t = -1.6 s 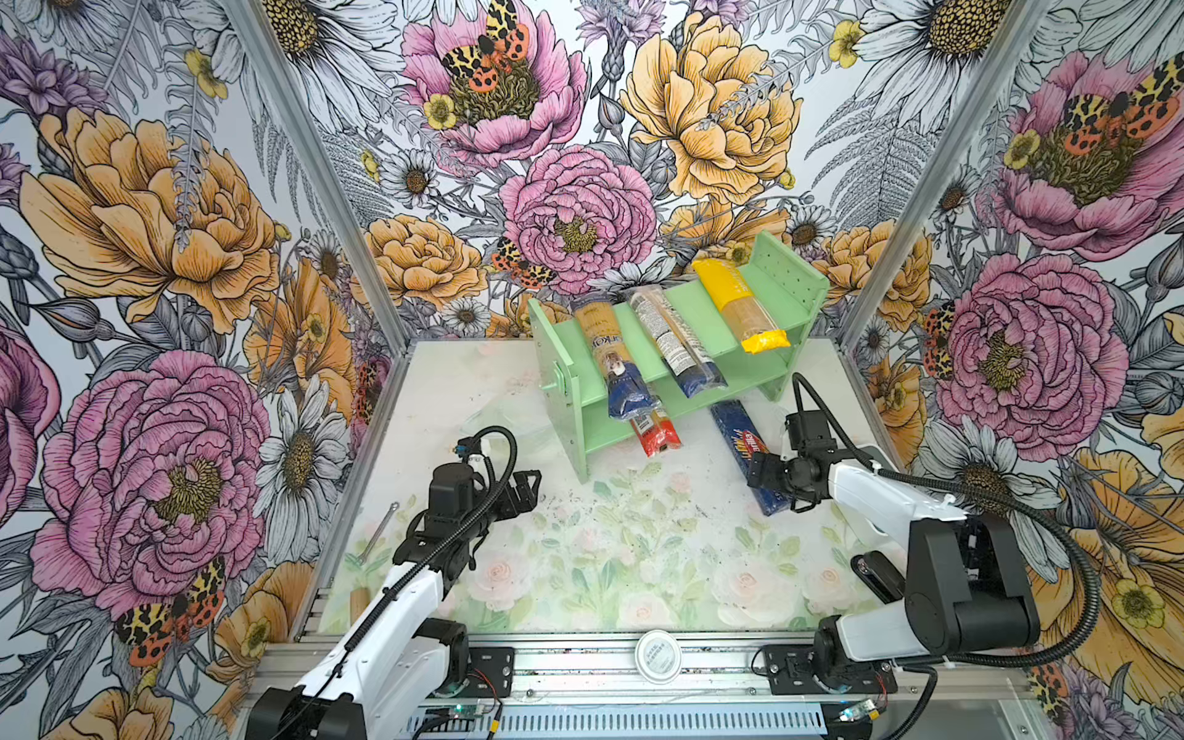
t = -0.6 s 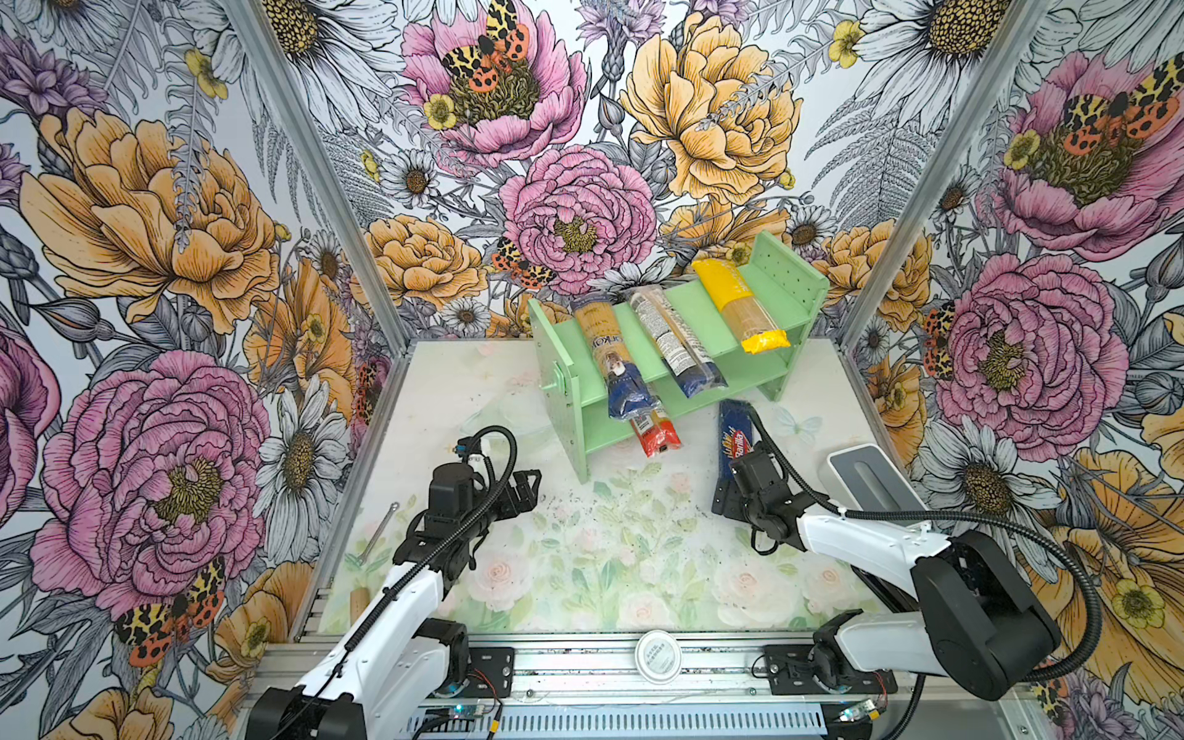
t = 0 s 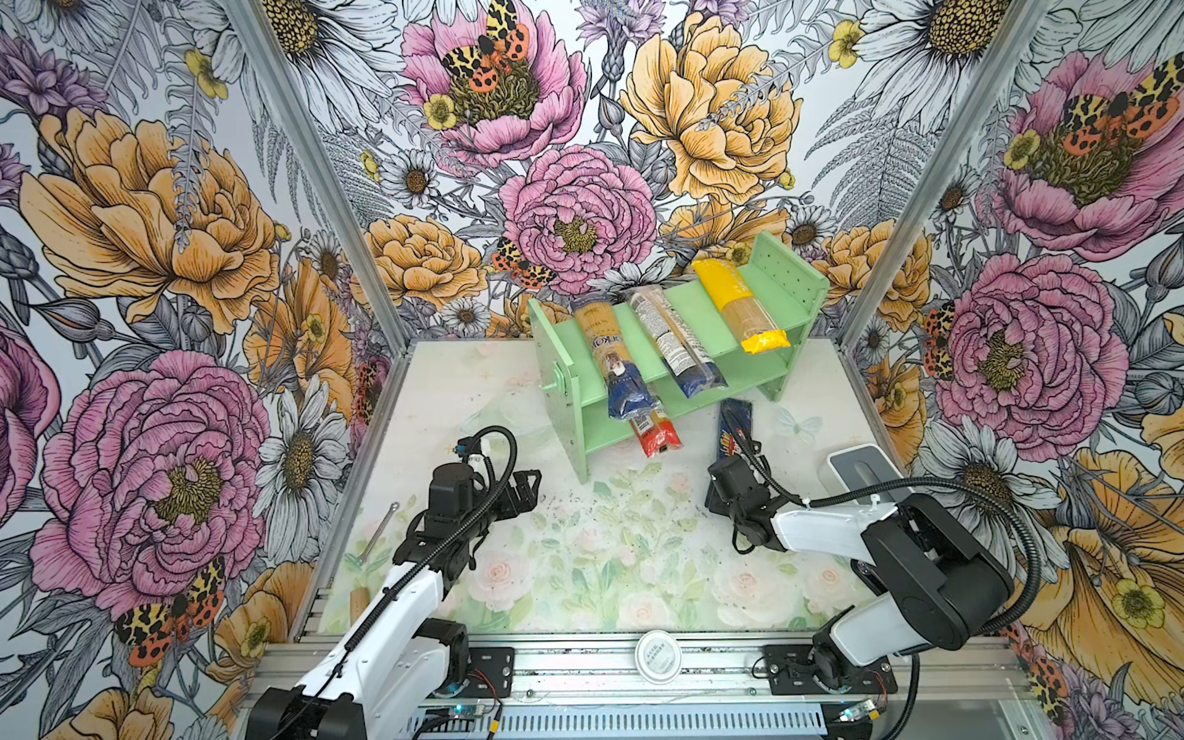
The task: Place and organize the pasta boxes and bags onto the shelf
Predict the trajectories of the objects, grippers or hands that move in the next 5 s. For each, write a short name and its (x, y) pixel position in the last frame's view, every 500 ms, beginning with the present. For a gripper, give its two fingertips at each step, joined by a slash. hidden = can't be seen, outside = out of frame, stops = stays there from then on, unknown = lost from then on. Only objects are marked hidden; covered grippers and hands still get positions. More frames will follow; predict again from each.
dark blue spaghetti bag: (731, 457) (734, 462) (738, 466) (744, 471) (754, 463) (766, 453) (761, 437) (753, 418) (745, 406) (739, 397) (733, 387)
right gripper: (716, 470)/(712, 494) (729, 478)/(724, 501) (742, 487)/(736, 509) (754, 491)/(749, 512) (766, 491)/(760, 511) (778, 487)/(773, 509) (775, 473)/(771, 495) (769, 456)/(766, 478) (761, 443)/(760, 466) (754, 433)/(752, 455) (748, 421)/(747, 443)

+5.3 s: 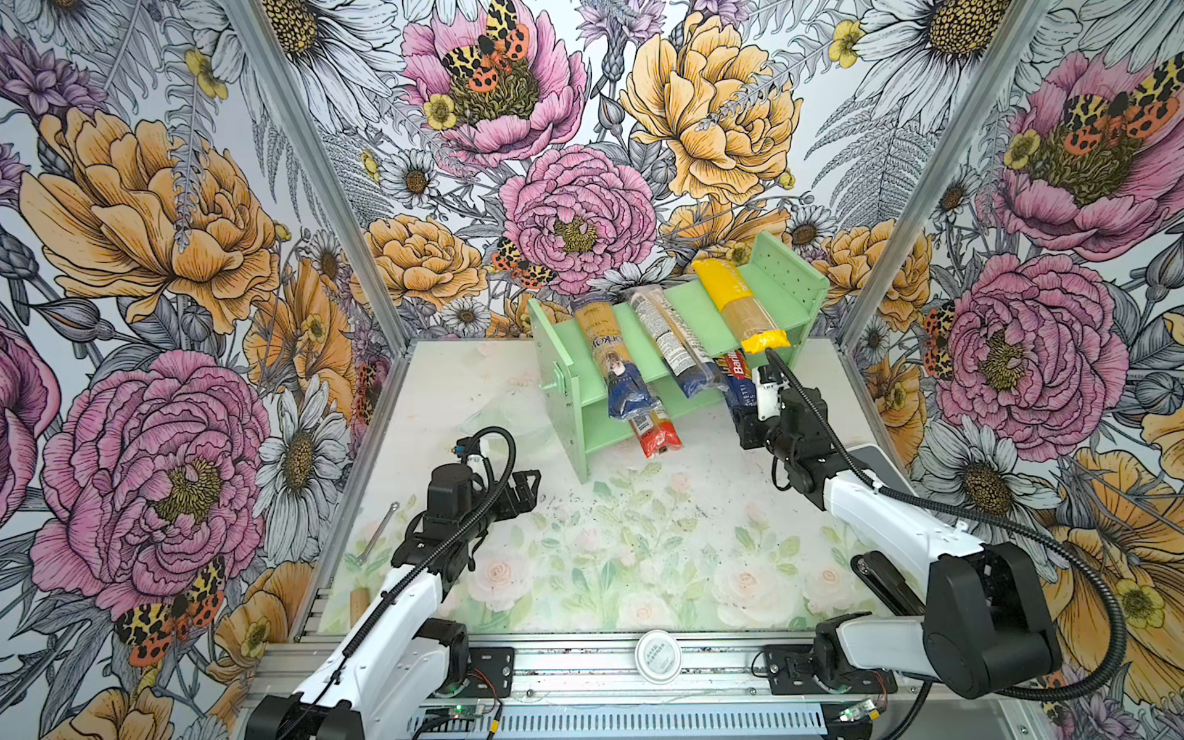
dark blue spaghetti bag: (729, 379) (723, 372) (718, 369) (715, 367) stops
right gripper: (746, 413)/(746, 435) (738, 405)/(738, 425) (733, 403)/(733, 425) (730, 401)/(731, 424) (729, 401)/(730, 423) (729, 400)/(729, 422) (728, 397)/(728, 419) (724, 392)/(725, 413) (721, 390)/(724, 412) (732, 398)/(738, 425) (746, 414)/(758, 445)

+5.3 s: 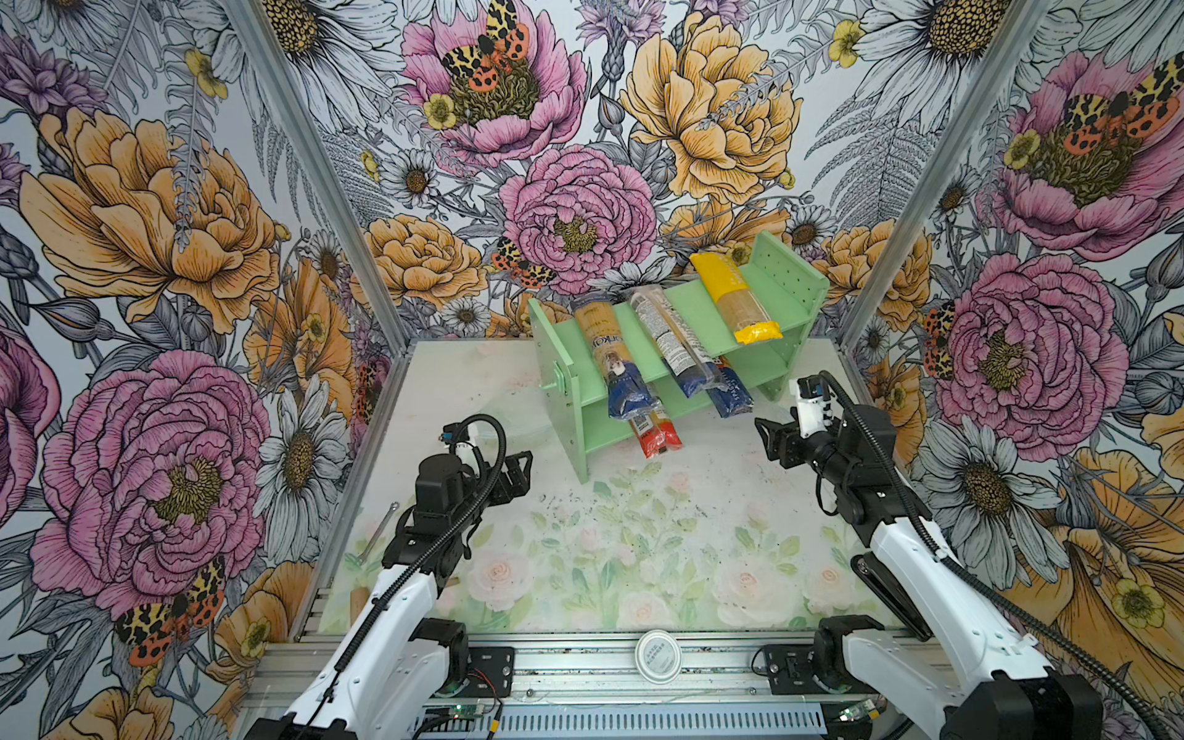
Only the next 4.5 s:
left gripper: (531, 453)/(529, 483) (531, 447)/(529, 478) (527, 442)/(526, 474) (517, 434)/(519, 467) (512, 427)/(516, 459) (494, 424)/(500, 455) stops
right gripper: (755, 420)/(768, 451) (757, 423)/(769, 455) (769, 425)/(776, 458) (777, 437)/(779, 466) (768, 427)/(768, 457) stops

